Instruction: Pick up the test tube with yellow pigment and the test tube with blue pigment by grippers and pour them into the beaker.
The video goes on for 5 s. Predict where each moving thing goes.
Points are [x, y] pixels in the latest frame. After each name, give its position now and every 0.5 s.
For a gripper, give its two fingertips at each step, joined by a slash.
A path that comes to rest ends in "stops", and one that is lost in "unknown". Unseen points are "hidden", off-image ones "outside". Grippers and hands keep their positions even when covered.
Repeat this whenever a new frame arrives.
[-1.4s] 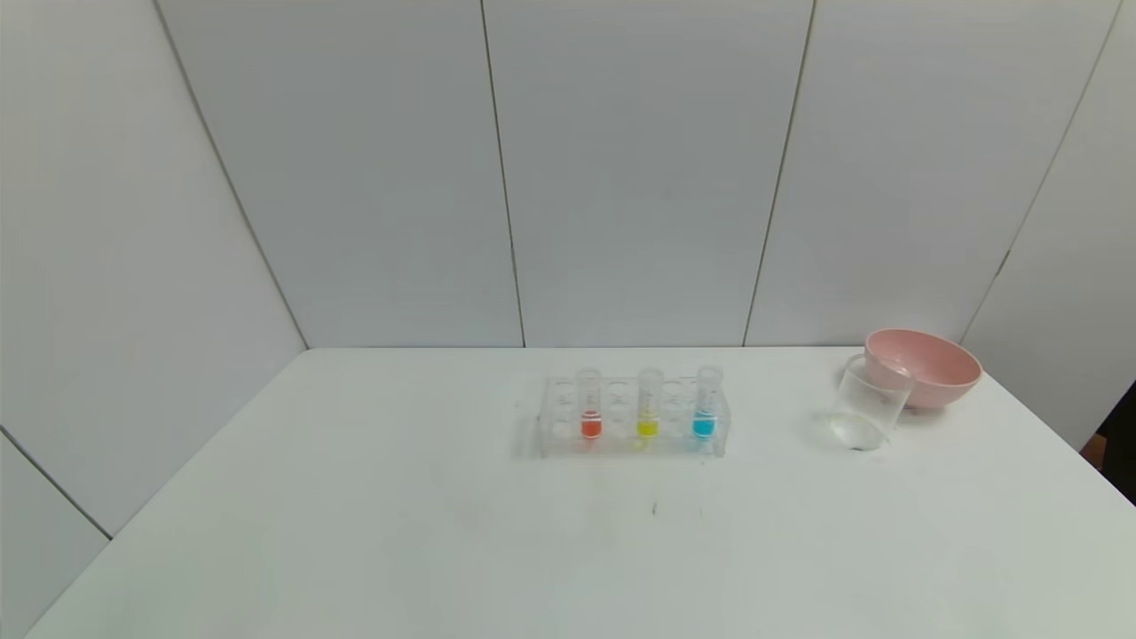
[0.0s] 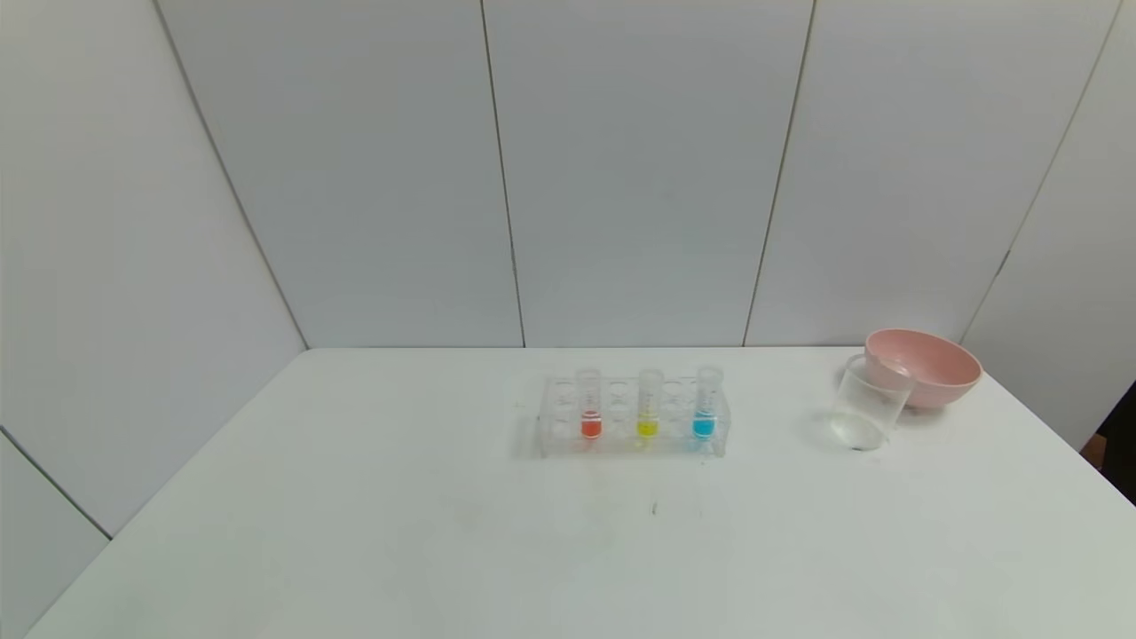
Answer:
robot's right gripper: outside outside outside [921, 398]/[1029, 390] [757, 433]/[864, 426] [647, 472]/[751, 457] [605, 469]/[702, 458] [596, 443]/[684, 435] [600, 411]/[683, 406] [601, 402]/[678, 395] [604, 388]/[678, 381]

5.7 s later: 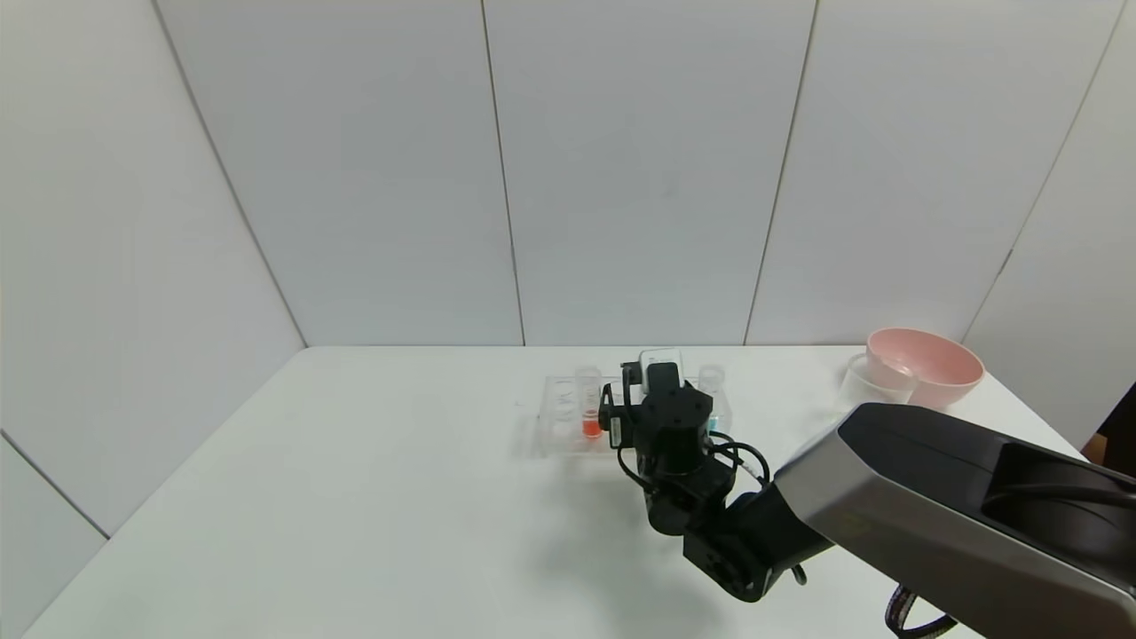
test tube with yellow pigment: hidden hidden hidden hidden hidden hidden [726, 366] [858, 358] [951, 345] [988, 330] [999, 322]
robot's right gripper: [608, 384]/[679, 379] [631, 383]/[662, 381] [637, 382]/[659, 380] [645, 348]/[668, 347] [644, 340]/[668, 339] [637, 339]/[662, 335] [698, 345]/[719, 336] [832, 336]/[845, 327] [933, 321]/[941, 312] [957, 321]/[965, 309] [967, 320]/[973, 306]

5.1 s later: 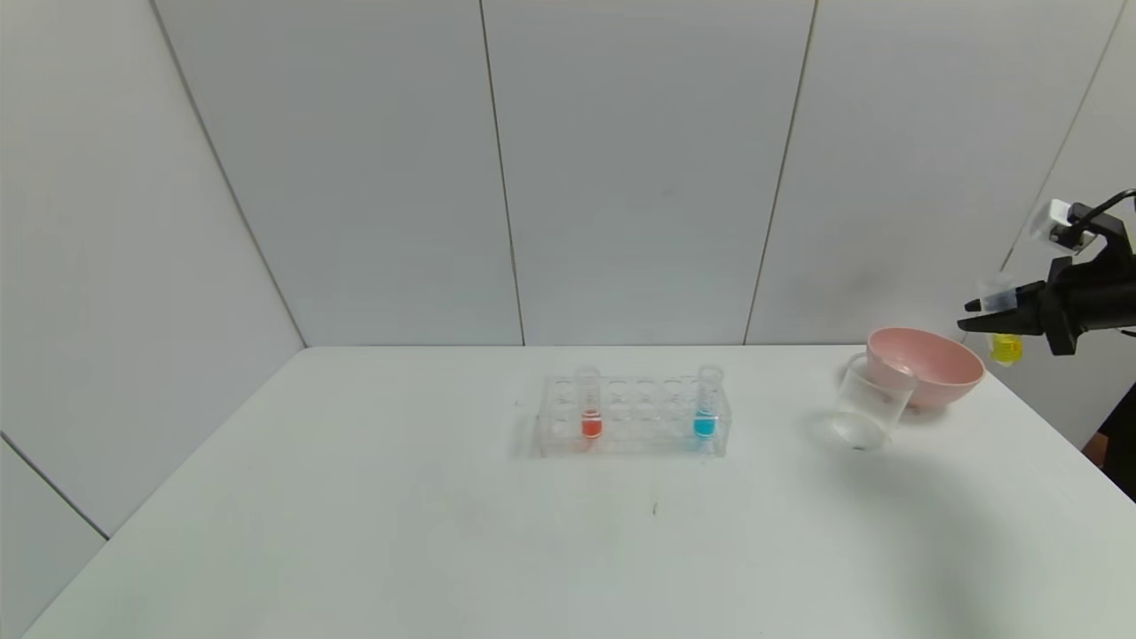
test tube with yellow pigment: [1001, 321] [988, 337] [974, 348] [971, 347] [967, 346] [965, 344] [963, 341] [962, 334] [962, 327] [963, 321] [958, 313]
robot's right gripper: [967, 320]/[973, 306] [942, 347]/[945, 330] [941, 354]/[944, 335] [943, 360]/[946, 340] [944, 361]/[946, 340] [942, 359]/[944, 338] [947, 357]/[948, 335] [951, 353]/[950, 331] [949, 344]/[948, 321] [954, 342]/[952, 319] [959, 337]/[957, 313]

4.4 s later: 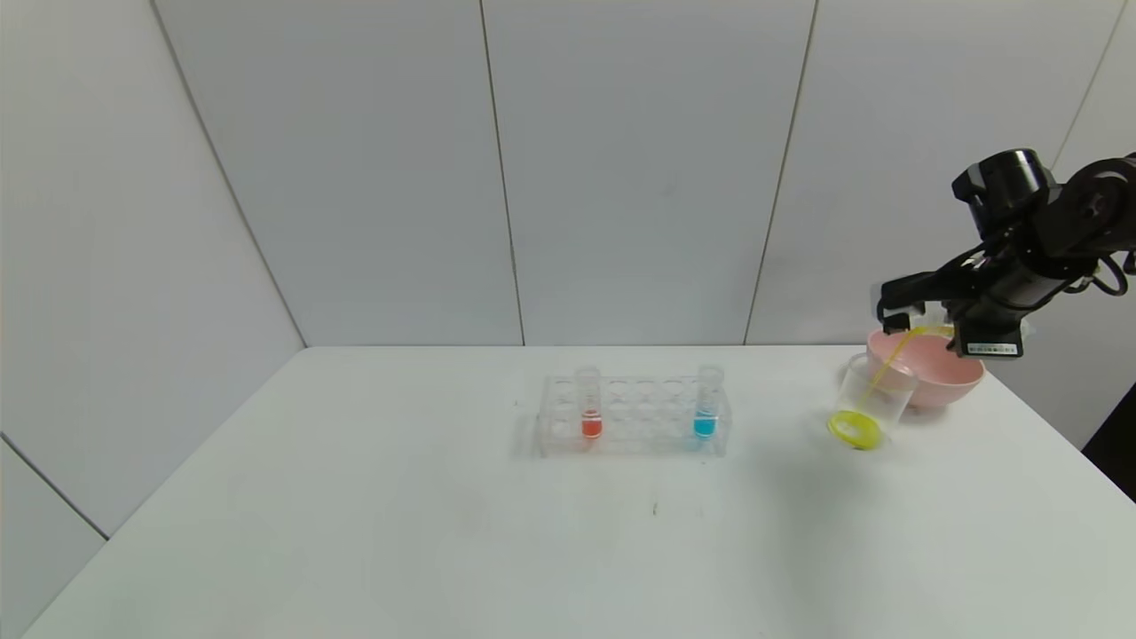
test tube with yellow pigment: [964, 323] [959, 315] [954, 307] [943, 291] [953, 269] [1005, 294] [1006, 302] [979, 309] [955, 334] [931, 358] [923, 366]
robot's right gripper: [952, 343]/[950, 320] [959, 339]/[957, 316] [924, 321]/[929, 300] [903, 296]/[913, 280] [911, 252]/[927, 246] [988, 267]/[1007, 265] [991, 292]/[1009, 291] [932, 281]/[949, 280] [887, 305]/[901, 305] [877, 306]/[910, 304] [866, 289]/[910, 285]

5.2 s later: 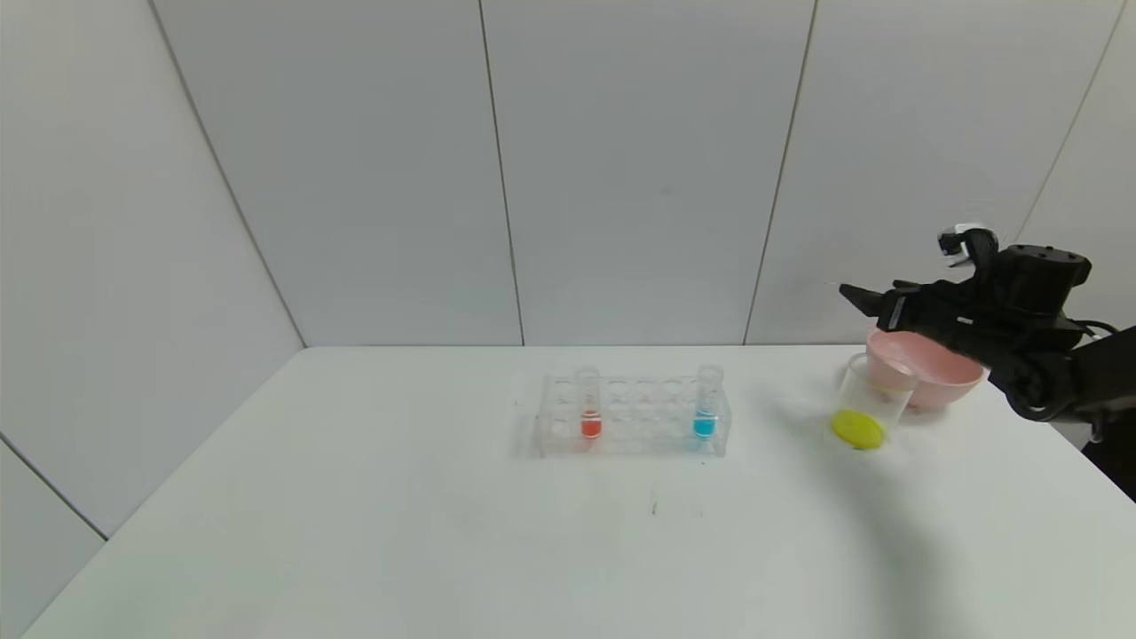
robot's right gripper: [846, 285]/[896, 282] [812, 301]/[880, 303] [786, 361]/[865, 357] [738, 408]/[828, 404] [694, 408]/[779, 404] [681, 379]/[760, 376] [676, 370]/[750, 369] [695, 370]/[735, 369] [707, 368]/[727, 368] [719, 334]/[740, 334] [722, 316]/[744, 316]

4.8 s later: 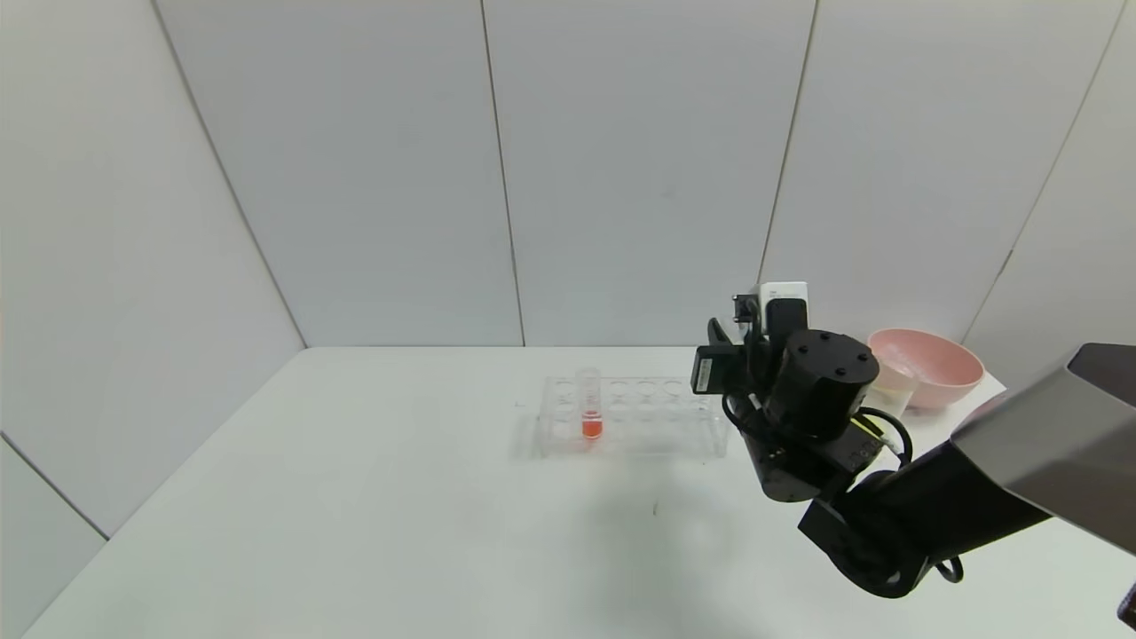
test tube with blue pigment: hidden hidden [763, 358] [865, 396] [945, 394] [967, 378] [988, 363] [989, 362] [982, 361] [958, 353] [954, 350]
robot's right gripper: [721, 318]/[743, 318] [721, 312]/[744, 312] [745, 320]/[766, 315] [859, 366]/[872, 356] [938, 363]/[947, 353] [952, 356]/[959, 345] [965, 344]/[968, 331] [960, 350]/[963, 336] [947, 350]/[950, 335] [921, 345]/[925, 329] [915, 343]/[919, 326]

